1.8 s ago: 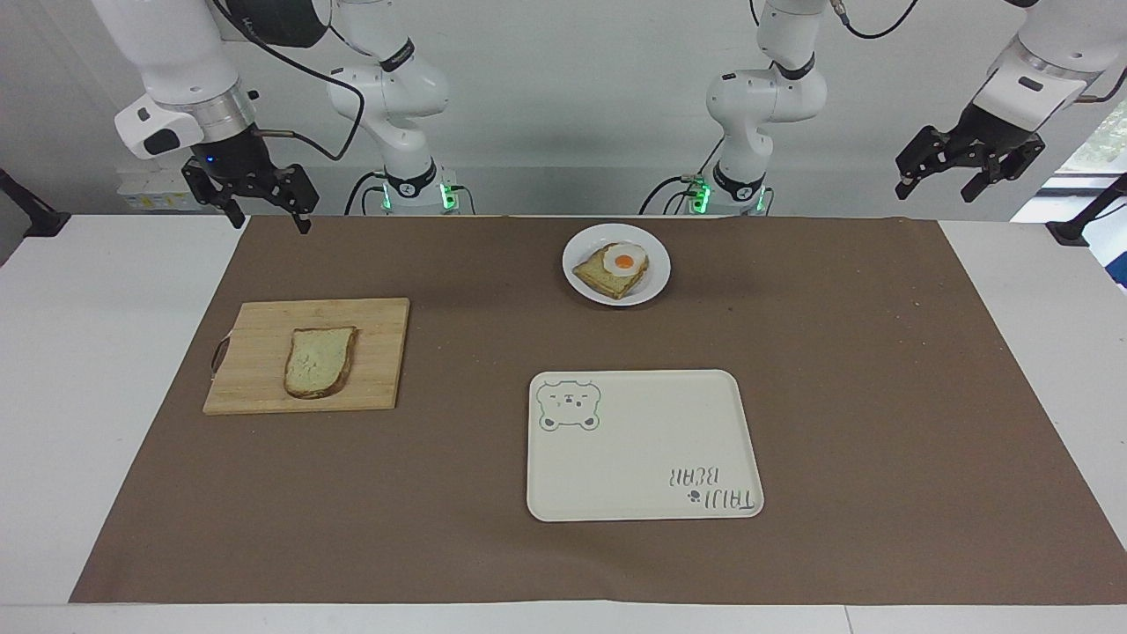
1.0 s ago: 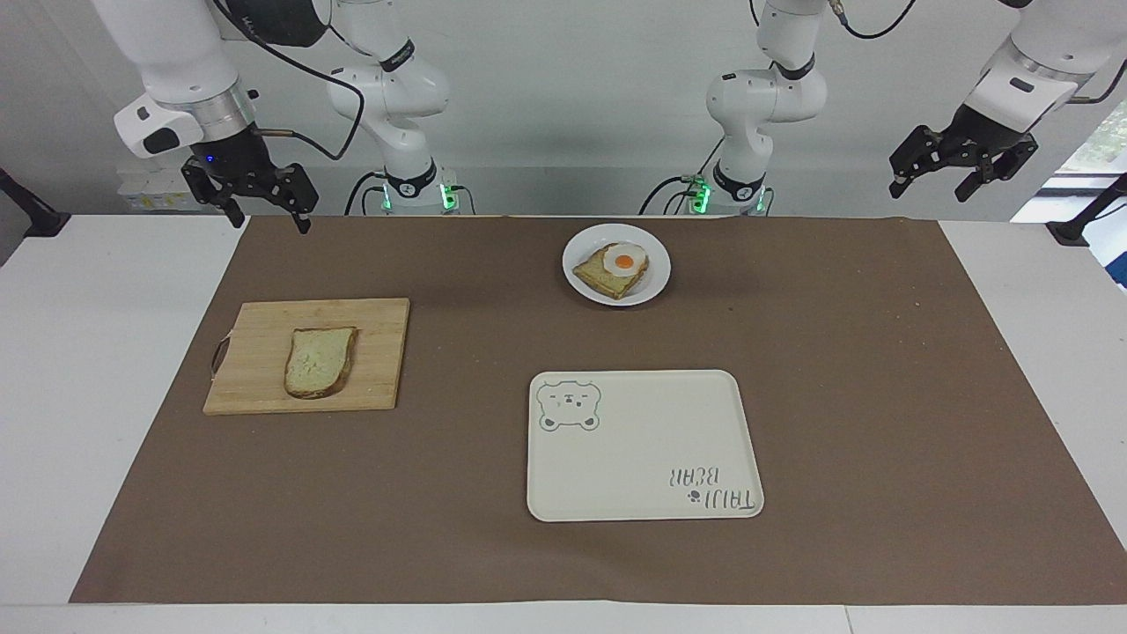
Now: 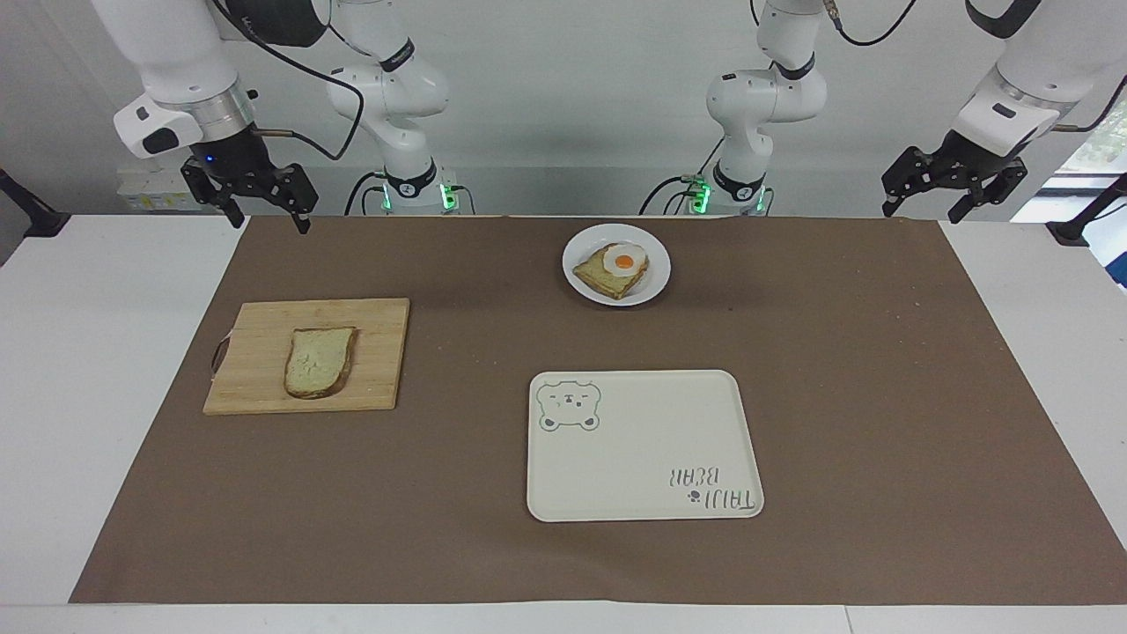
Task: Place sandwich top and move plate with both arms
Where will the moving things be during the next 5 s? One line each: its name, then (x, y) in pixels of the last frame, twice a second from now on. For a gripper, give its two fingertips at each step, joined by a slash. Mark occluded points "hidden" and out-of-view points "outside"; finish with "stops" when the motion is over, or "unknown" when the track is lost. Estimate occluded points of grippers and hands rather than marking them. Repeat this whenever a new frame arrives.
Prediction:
left gripper: (238, 225)/(305, 232) (238, 225)/(304, 232) (233, 225)/(298, 232) (225, 227)/(292, 234) (227, 228)/(294, 235) (229, 229)/(296, 236) (229, 229)/(296, 236) (229, 229)/(296, 236) (230, 229)/(297, 236) (236, 229)/(303, 236) (236, 280)/(301, 282)

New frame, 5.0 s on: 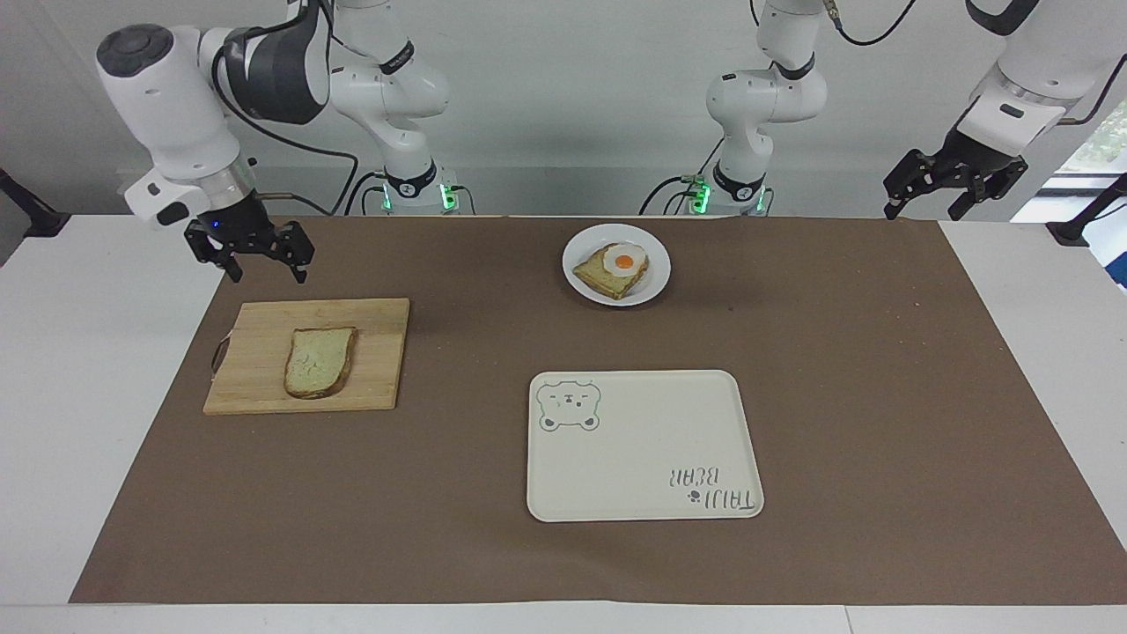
plain bread slice: (319, 361) (319, 361) (319, 361) (319, 361) (319, 361) (319, 362) (319, 366) (336, 346) (369, 322) (430, 301) (492, 283)
left gripper: (236, 280)/(301, 282) (247, 327)/(308, 328) (257, 366)/(314, 365) (266, 371)/(316, 367) (276, 370)/(316, 365) (293, 370)/(308, 368) (291, 371)/(302, 370) (306, 351)/(316, 348) (341, 330)/(350, 325) (406, 310)/(415, 303) (470, 288)/(479, 278)

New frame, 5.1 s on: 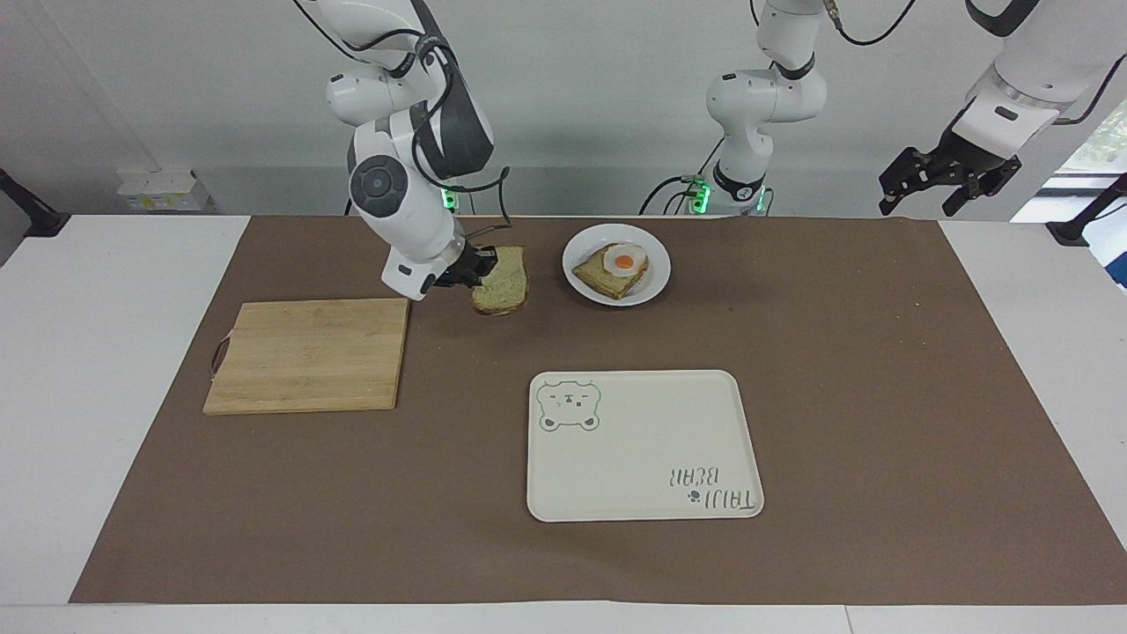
plain bread slice: (498, 280) (554, 261) (593, 266) (619, 271) stops
left gripper: (477, 285)/(486, 275) (533, 264)/(544, 254) (573, 269)/(584, 257) (599, 273)/(611, 260) (599, 278)/(615, 266) (581, 286)/(614, 273) (521, 295)/(575, 283) (436, 301)/(493, 296) (355, 294)/(419, 291) (321, 266)/(384, 267) (271, 251)/(330, 259)
right gripper: (884, 213)/(947, 215) (884, 213)/(947, 215) (884, 213)/(947, 215) (884, 213)/(947, 215) (878, 212)/(942, 214) (856, 210)/(918, 216) (805, 219)/(857, 231) (741, 240)/(784, 258) (709, 254)/(742, 275) (683, 254)/(710, 275) (665, 256)/(683, 272)

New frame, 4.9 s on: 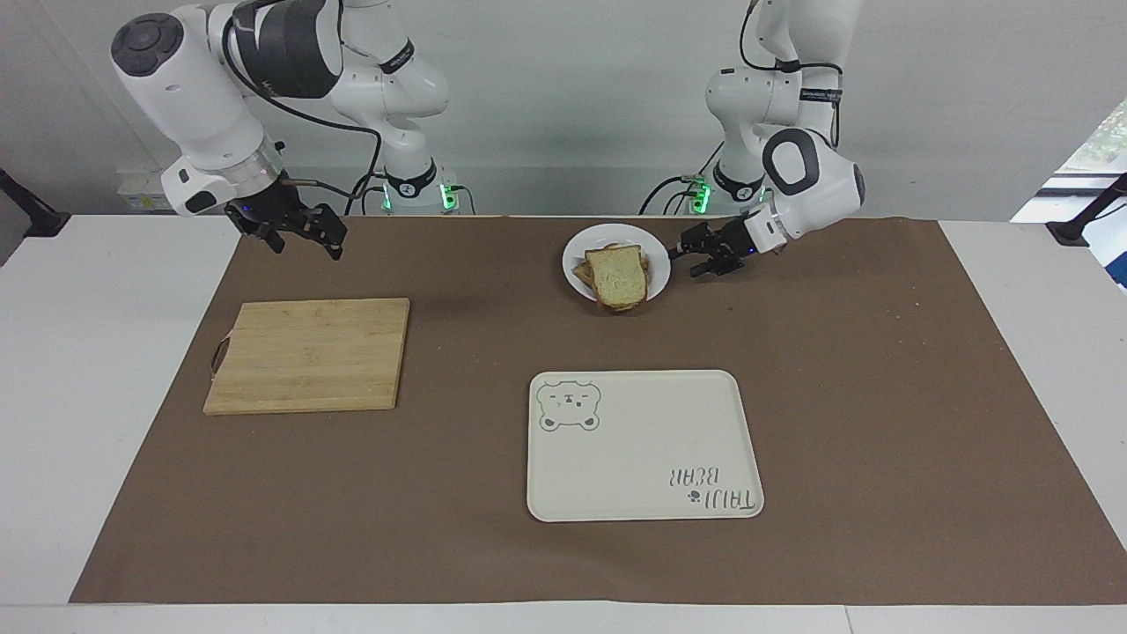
plain bread slice: (616, 276) (616, 276) (613, 276) (624, 297) (637, 324) (652, 386) (650, 436) (637, 451) stops
round white plate: (616, 264) (616, 264) (613, 264) (624, 284) (637, 310) (648, 370) (642, 416) (628, 429) stops
toast with fried egg: (611, 269) (611, 269) (608, 271) (619, 291) (632, 317) (643, 377) (638, 424) (623, 438) stops
left gripper: (278, 250)/(336, 259) (253, 253)/(314, 260) (227, 241)/(294, 248) (233, 231)/(300, 238) (241, 222)/(308, 229) stops
right gripper: (669, 255)/(690, 275) (655, 257)/(665, 265) (655, 259)/(659, 264) (669, 273)/(673, 279) (685, 293)/(688, 298) (697, 344)/(702, 351) (690, 385)/(696, 393) (685, 402)/(709, 414) (744, 384)/(793, 401) (840, 304)/(906, 323) (881, 229)/(953, 247)

